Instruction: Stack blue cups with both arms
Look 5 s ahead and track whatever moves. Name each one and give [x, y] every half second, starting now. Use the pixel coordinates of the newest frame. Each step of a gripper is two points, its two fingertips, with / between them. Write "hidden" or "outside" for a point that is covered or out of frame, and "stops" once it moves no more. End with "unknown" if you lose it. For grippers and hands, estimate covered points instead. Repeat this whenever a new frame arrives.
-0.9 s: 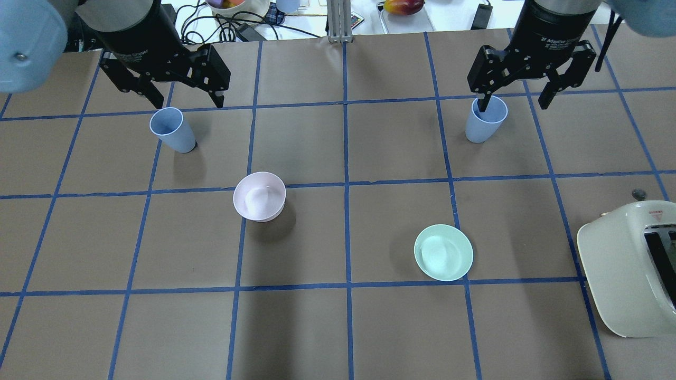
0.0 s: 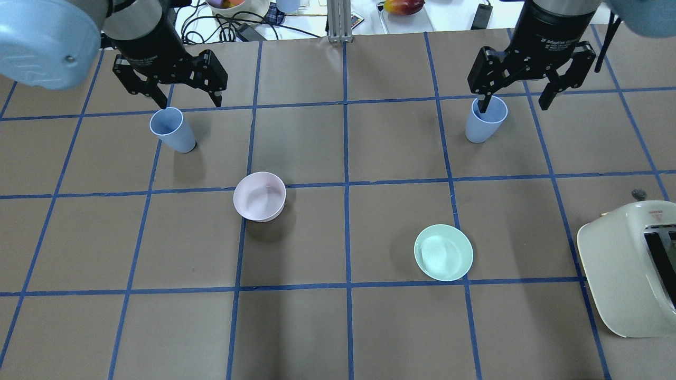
blue cup: [173, 130] [173, 130] [173, 130] [171, 127] [223, 106] [307, 115] [337, 135] [345, 147] stops
blue cup: [486, 118] [486, 118] [486, 118] [486, 118] [486, 118] [486, 118] [486, 118] [486, 118] [478, 113] [462, 103] [396, 102]
robot's left gripper: [168, 105]/[218, 103] [168, 112]/[208, 112] [164, 123]/[195, 125] [180, 123]/[185, 123] [229, 96]/[231, 97] [321, 105]/[323, 105] [358, 144]/[361, 144] [336, 135]/[366, 136] [296, 137]/[342, 136] [248, 147]/[299, 143] [213, 139]/[264, 137]
robot's right gripper: [482, 110]/[538, 107] [480, 120]/[534, 118] [479, 115]/[533, 112] [479, 82]/[527, 80] [489, 84]/[531, 80] [490, 98]/[529, 96] [486, 113]/[523, 112] [486, 120]/[517, 120] [501, 122]/[504, 122] [485, 107]/[487, 107] [415, 104]/[417, 104]

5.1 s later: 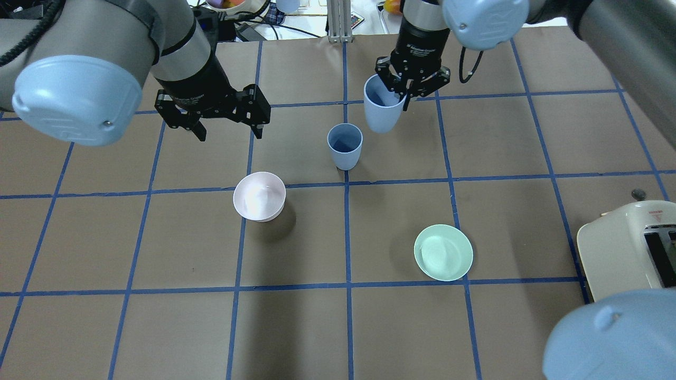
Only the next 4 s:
blue cup: [383, 102] [341, 124] [340, 133] stops
robot's left gripper: [208, 137]/[259, 134] [191, 130]/[243, 127] stops
robot's right gripper: [404, 107]/[406, 107] [358, 128]/[360, 129] [355, 136]/[357, 137] [356, 138]/[359, 139] [356, 133]/[361, 134] [369, 118]/[386, 122] [398, 94]/[444, 100] [450, 85]/[501, 88] [477, 93]/[531, 96]

